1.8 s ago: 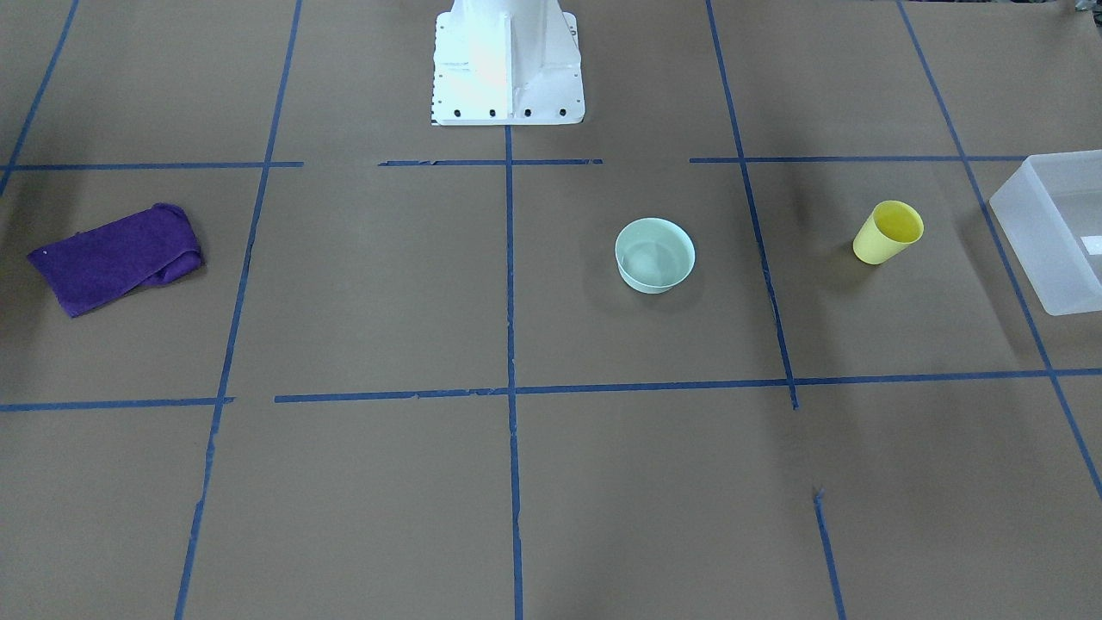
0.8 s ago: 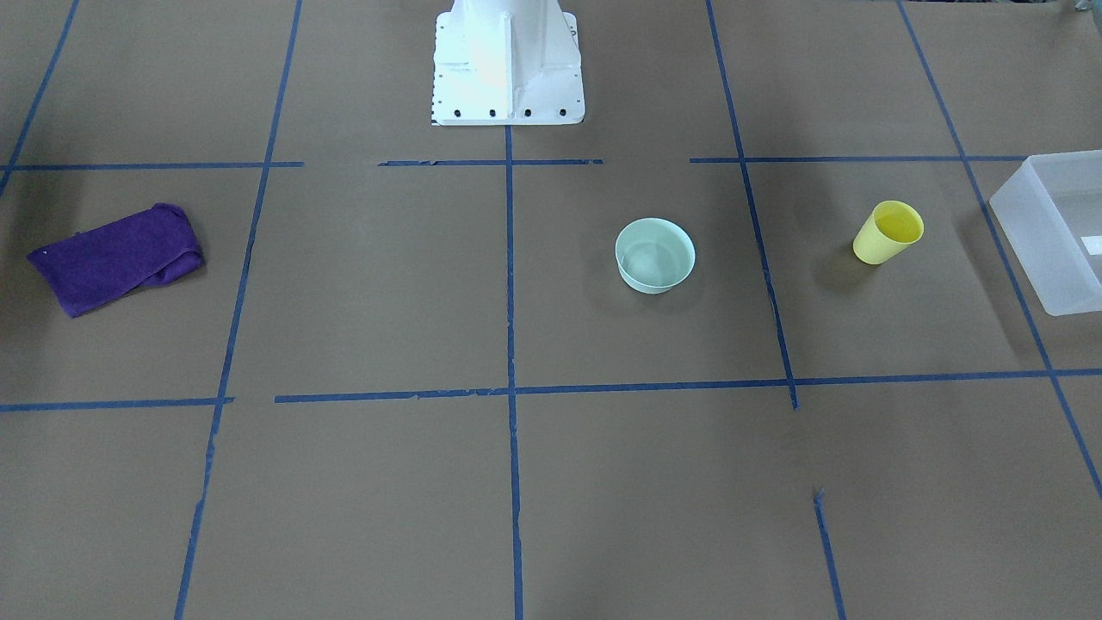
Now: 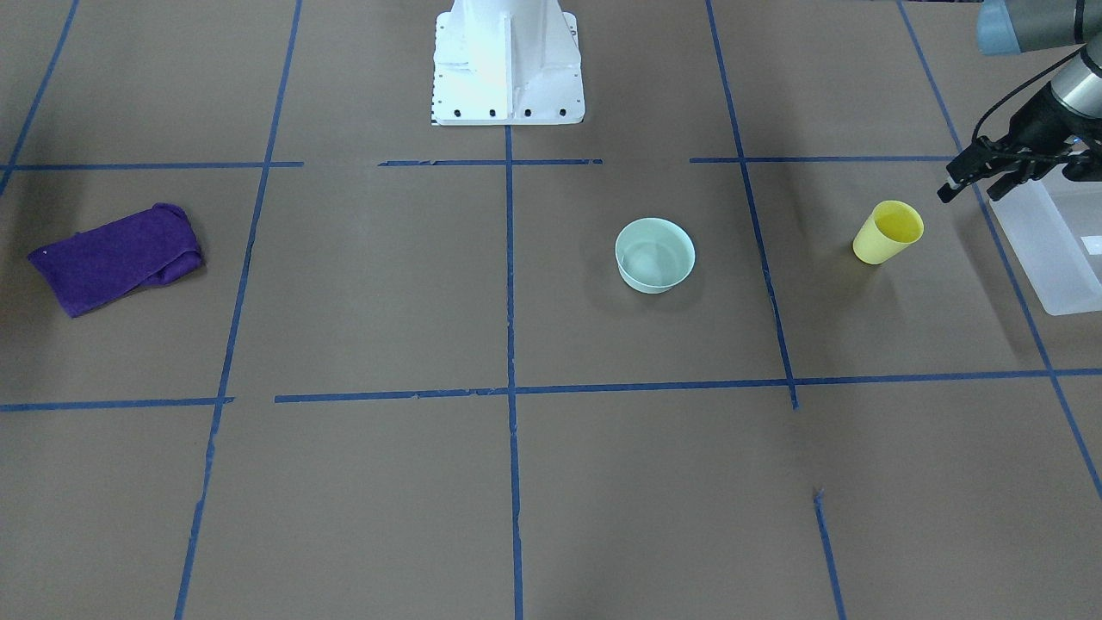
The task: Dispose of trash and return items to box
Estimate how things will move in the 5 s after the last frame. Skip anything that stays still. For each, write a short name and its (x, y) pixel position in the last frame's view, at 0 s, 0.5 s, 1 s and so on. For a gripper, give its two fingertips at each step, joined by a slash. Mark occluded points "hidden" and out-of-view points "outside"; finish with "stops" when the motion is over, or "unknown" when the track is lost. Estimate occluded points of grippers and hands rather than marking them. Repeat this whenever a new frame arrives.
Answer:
yellow cup: (887, 232) (887, 232) (887, 232) (885, 232) (887, 226) (900, 217) (958, 214) (1017, 210) (1055, 208) hidden hidden
robot's left gripper: (990, 197)/(942, 198) (955, 204)/(909, 209) (942, 218)/(898, 223) (915, 227)/(890, 229) (901, 227)/(899, 227) (914, 215)/(912, 216) (968, 211)/(966, 211) (1021, 212)/(1019, 213) outside outside outside
robot's right gripper: outside outside outside outside outside outside (95, 255)/(32, 263) (190, 218)/(129, 233) (211, 216)/(153, 231) (200, 222)/(144, 237) (163, 238)/(156, 240)

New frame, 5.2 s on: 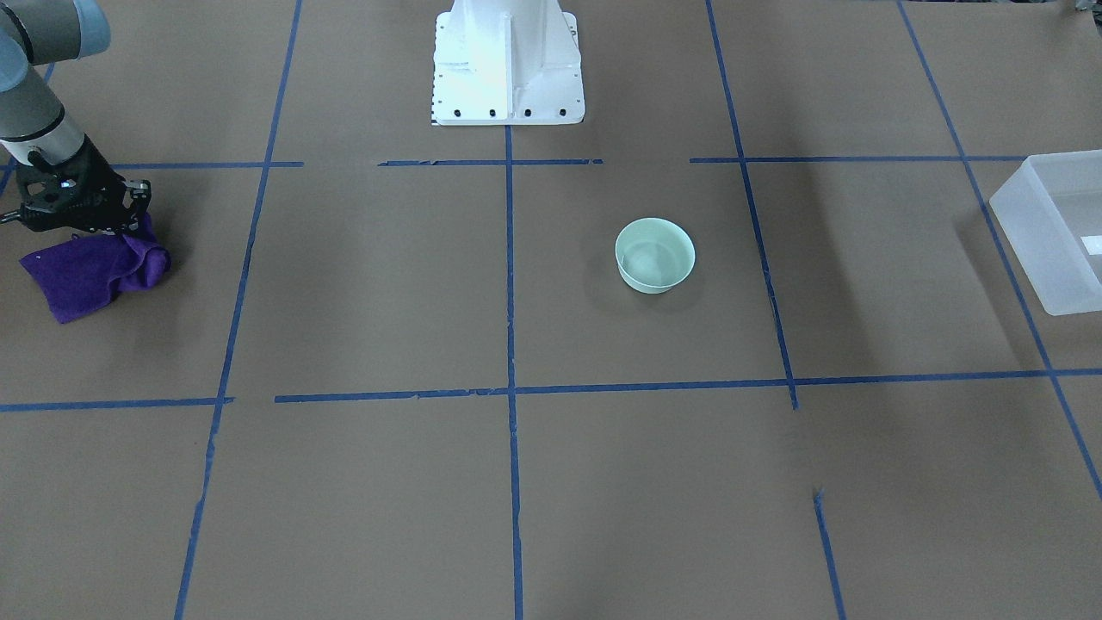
purple cloth: (95, 270) (59, 255) (36, 245) hidden hidden hidden hidden hidden hidden hidden hidden
robot's left gripper: outside outside outside outside outside outside outside/(1099, 227) (1061, 235)/(997, 226) (924, 237)/(867, 228) (814, 233)/(762, 226) (762, 223)/(712, 220)
robot's right gripper: (148, 239)/(144, 240) (103, 219)/(99, 220) outside outside outside outside outside outside outside outside outside

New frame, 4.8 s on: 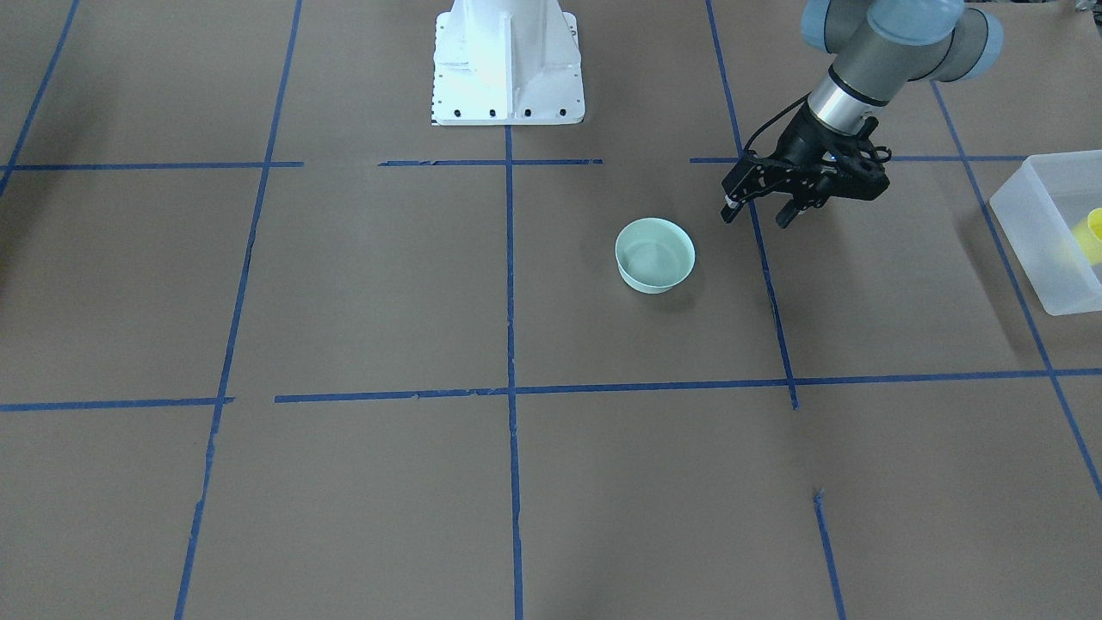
pale green bowl: (654, 255) (654, 255) (654, 255) (666, 255) (688, 254) (712, 254) (770, 262) (897, 275) hidden hidden hidden
robot's left gripper: (778, 226)/(728, 220) (734, 233)/(683, 232) (713, 249)/(666, 253) (695, 255)/(678, 256) (686, 245)/(684, 245) (744, 254)/(742, 254) (808, 264)/(806, 264) (916, 277)/(914, 277) outside/(1100, 281) outside outside

